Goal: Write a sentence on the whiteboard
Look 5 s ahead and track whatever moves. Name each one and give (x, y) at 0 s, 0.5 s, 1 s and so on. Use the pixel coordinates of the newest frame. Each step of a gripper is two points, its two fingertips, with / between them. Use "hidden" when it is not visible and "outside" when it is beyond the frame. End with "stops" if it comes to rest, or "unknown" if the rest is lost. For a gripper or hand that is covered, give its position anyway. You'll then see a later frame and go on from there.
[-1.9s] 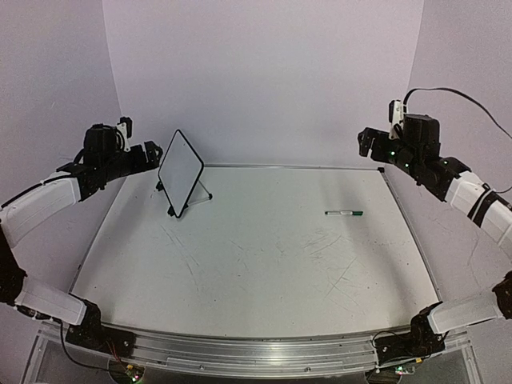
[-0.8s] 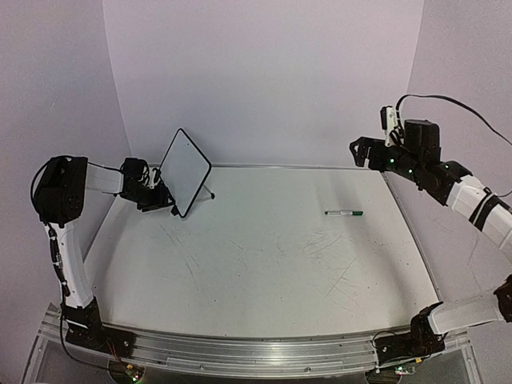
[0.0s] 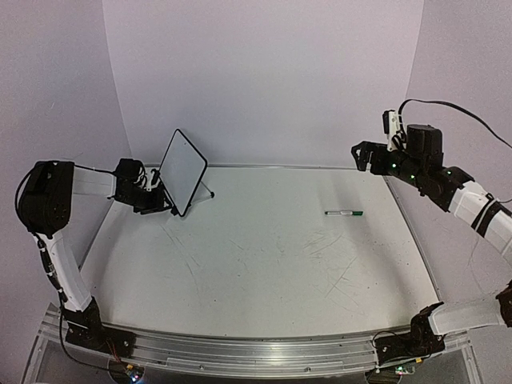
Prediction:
black-framed whiteboard on stand: (183, 173) (183, 173) (188, 171) (196, 170) (210, 183) (225, 197) (240, 205) (253, 210) stops
left gripper: (172, 207)/(163, 193) (176, 210)/(171, 203) (187, 209)/(183, 205) (206, 207)/(202, 203) (234, 217)/(229, 215) (260, 231)/(255, 229) (277, 241)/(272, 240) (290, 249)/(285, 247) (283, 251)/(275, 248) (246, 255)/(240, 250) (244, 255)/(239, 250)
right gripper: (351, 151)/(354, 148) (351, 152)/(353, 148) (350, 151)/(352, 147) (348, 153)/(351, 149) (346, 161)/(348, 158) (339, 180)/(342, 177) (341, 188)/(343, 184) (345, 192)/(347, 188) (339, 202)/(341, 198) (326, 215)/(329, 211) (326, 214)/(329, 210)

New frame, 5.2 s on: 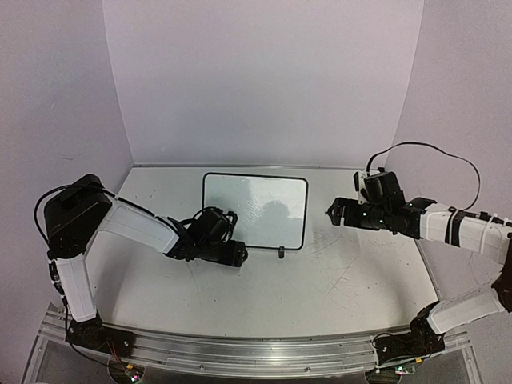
white marker pen: (343, 213) (343, 213) (343, 213) (343, 213) (343, 215) (329, 213) (314, 210) (297, 231) (285, 224) (265, 189) (273, 172)
green marker cap: hidden hidden hidden (358, 213) hidden hidden (299, 194) (278, 219) (263, 214) (238, 188) (245, 177)
left gripper: (247, 254)/(242, 250) (253, 258)/(249, 254) (245, 261)/(242, 258) (232, 233)/(230, 230) (223, 220)/(222, 218) (242, 199)/(240, 196) (260, 178)/(258, 174) (278, 218)/(277, 214) (272, 217)/(271, 212) (248, 188)/(246, 184) (256, 175)/(253, 171)
right gripper: (327, 213)/(330, 208) (330, 204)/(335, 198) (328, 198)/(338, 195) (331, 209)/(339, 204) (339, 214)/(344, 210) (323, 210)/(326, 206) (306, 206)/(309, 202) (285, 227)/(288, 223) (285, 227)/(288, 222) (296, 208)/(299, 203) (277, 183)/(280, 178)

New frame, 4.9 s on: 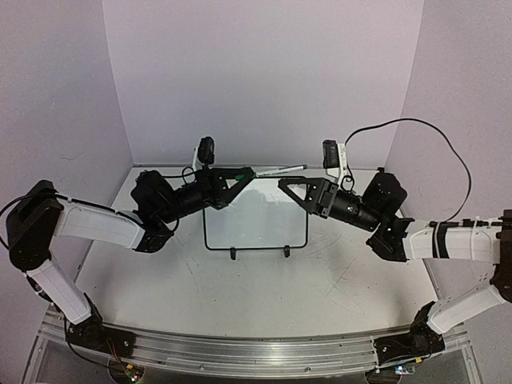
white marker pen: (272, 172) (283, 171) (283, 172) (283, 175) (312, 176) (327, 178) (336, 179) (337, 180) (336, 181) (321, 191) (295, 208)
green marker cap: (244, 177) (255, 178) (255, 178) (254, 182) (233, 194) hidden hidden hidden hidden hidden (170, 241)
left gripper: (255, 175)/(252, 170) (265, 177)/(262, 172) (265, 177)/(262, 172) (264, 181)/(261, 176) (227, 202)/(224, 198) (188, 224)/(185, 221) (171, 237)/(167, 235) (172, 241)/(168, 239) (175, 242)/(168, 239) (184, 234)/(177, 230) (200, 217)/(198, 214)
right gripper: (278, 185)/(281, 180) (270, 169)/(273, 163) (267, 175)/(270, 170) (266, 178)/(269, 173) (299, 179)/(302, 174) (315, 182)/(317, 178) (323, 184)/(326, 180) (324, 184)/(326, 180) (323, 186)/(325, 182) (309, 196)/(311, 192) (283, 213)/(286, 210)

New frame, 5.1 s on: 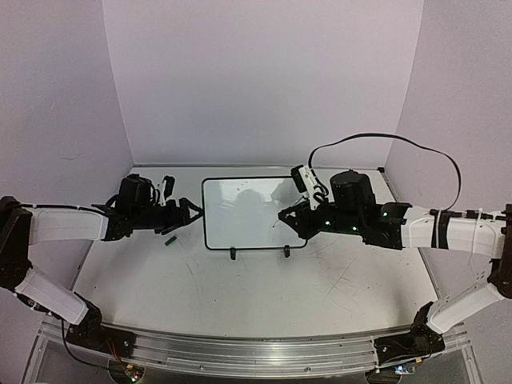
white marker pen: (290, 211) (283, 201) (261, 192) (236, 187) (227, 185) (227, 181) (218, 179) (215, 181) (214, 181) (214, 184) (215, 193)
right gripper: (278, 217)/(281, 214) (271, 207)/(274, 203) (250, 197)/(253, 194) (224, 191)/(227, 188) (214, 188)/(218, 186) (213, 184)/(217, 181) (205, 183)/(209, 180) (204, 184)/(208, 182) (203, 184)/(207, 182) (203, 187)/(207, 185) (204, 196)/(208, 193)

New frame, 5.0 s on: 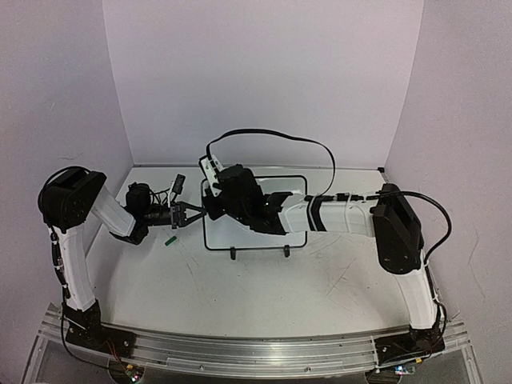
white marker pen: (214, 193) (219, 185) (223, 178) (222, 178) (222, 180) (219, 185) (218, 187) (218, 193) (219, 198) (221, 196) (224, 192)
right gripper: (204, 196)/(208, 194) (208, 188)/(212, 186) (212, 181)/(216, 179) (212, 181)/(216, 179) (211, 183)/(215, 180) (208, 189)/(212, 186) (208, 190)/(212, 188) (208, 196)/(212, 193) (208, 201)/(212, 198) (210, 198)/(214, 196) (213, 194)/(217, 192)

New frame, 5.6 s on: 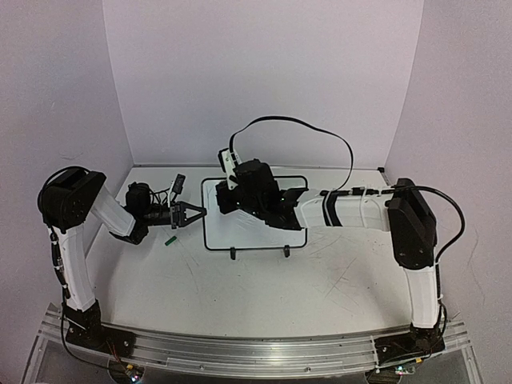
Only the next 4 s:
white marker pen: (227, 186) (226, 187) (225, 188) (225, 191) (226, 198) (231, 200) (233, 199) (234, 192) (230, 187)
right gripper: (217, 189)/(221, 186) (215, 189)/(219, 186) (215, 190)/(219, 187) (215, 193)/(219, 191) (215, 200)/(219, 197) (221, 202)/(225, 199) (224, 201)/(228, 198) (225, 194)/(229, 191) (220, 189)/(224, 186)

